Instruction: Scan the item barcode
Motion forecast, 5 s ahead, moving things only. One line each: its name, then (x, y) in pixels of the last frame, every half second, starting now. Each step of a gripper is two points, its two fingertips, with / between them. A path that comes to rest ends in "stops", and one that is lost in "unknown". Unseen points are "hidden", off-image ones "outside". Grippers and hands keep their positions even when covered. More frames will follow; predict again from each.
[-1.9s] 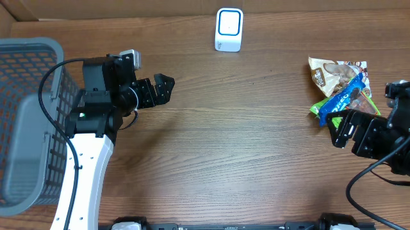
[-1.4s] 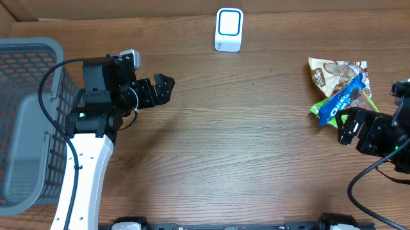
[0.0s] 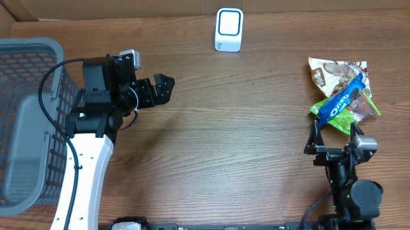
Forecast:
robot's left gripper: (141, 87)/(170, 82) (141, 87)/(170, 82) (141, 87)/(170, 82) (141, 88)/(170, 82) (132, 84)/(163, 82) (117, 108)/(153, 110) (114, 127)/(150, 127) (112, 129)/(148, 129) (115, 130)/(150, 130) (119, 135)/(153, 135) (120, 134)/(154, 135)
robot's right gripper: (314, 123)/(350, 124) (307, 128)/(341, 128) (302, 130)/(335, 128) stops

